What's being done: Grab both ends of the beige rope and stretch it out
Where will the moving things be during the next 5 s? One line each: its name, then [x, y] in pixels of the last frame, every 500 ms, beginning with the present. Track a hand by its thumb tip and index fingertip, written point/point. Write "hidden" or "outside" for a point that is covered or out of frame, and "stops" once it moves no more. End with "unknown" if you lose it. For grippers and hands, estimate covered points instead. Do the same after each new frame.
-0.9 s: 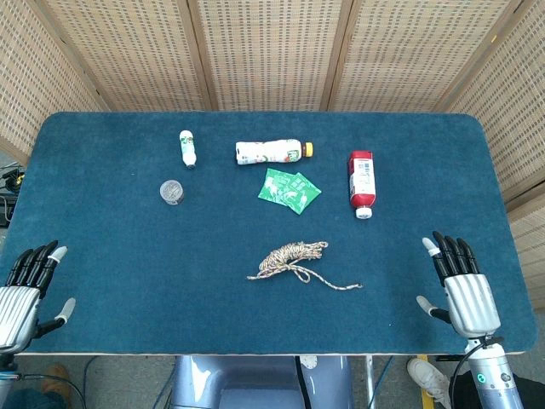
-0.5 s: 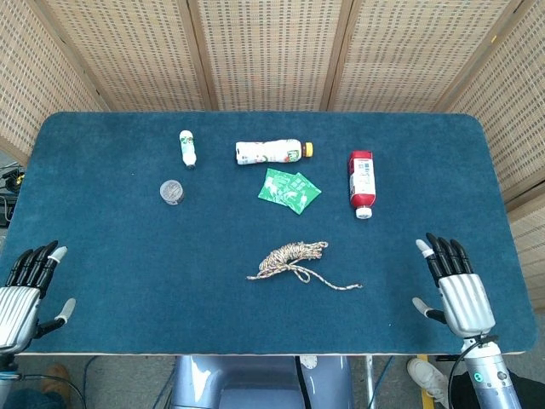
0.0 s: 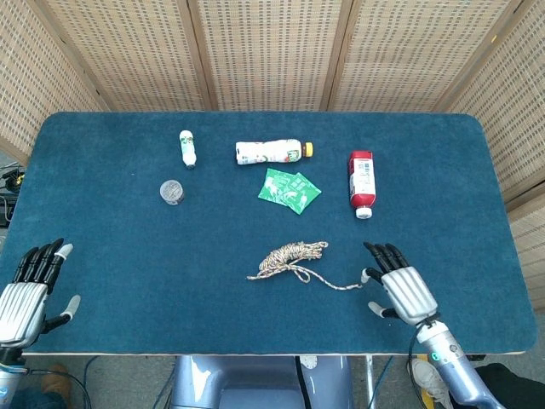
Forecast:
left robot hand: [77, 297]/[71, 246] [83, 297]/[78, 246] [88, 298]/[83, 247] [91, 299]/[87, 248] [92, 299]/[88, 249] [98, 296]/[97, 247] [168, 282]/[181, 258] [217, 279]/[228, 265] [237, 279]/[246, 270] [245, 282]/[252, 273] [247, 283]/[253, 273]
right robot hand: [370, 304]/[364, 280] [349, 298]/[342, 280] [343, 293]/[337, 281] [346, 291]/[342, 283] stops

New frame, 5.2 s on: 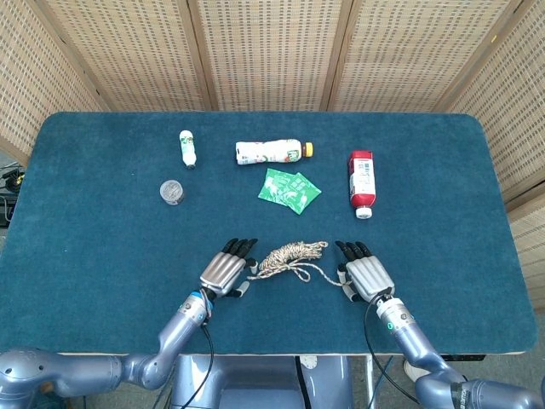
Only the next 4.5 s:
beige rope: [295, 260] [295, 260] [295, 260] [295, 259] [294, 259] [291, 261] [287, 261] [285, 258] [272, 258] [266, 248]
left robot hand: [247, 283]/[254, 273] [250, 280]/[253, 274] [251, 277]/[253, 274] [251, 274]/[253, 272] [248, 270]/[251, 270] [240, 263]/[243, 264] [217, 250]/[219, 251] [184, 233]/[187, 234] [154, 221]/[158, 224] [143, 221]/[147, 223]
right robot hand: [344, 287]/[342, 283] [344, 287]/[342, 283] [345, 287]/[343, 282] [345, 286]/[343, 282] [345, 286]/[343, 282] [346, 285]/[344, 281] [355, 278]/[353, 274] [370, 268]/[368, 264] [388, 261]/[387, 256] [404, 257]/[402, 252]

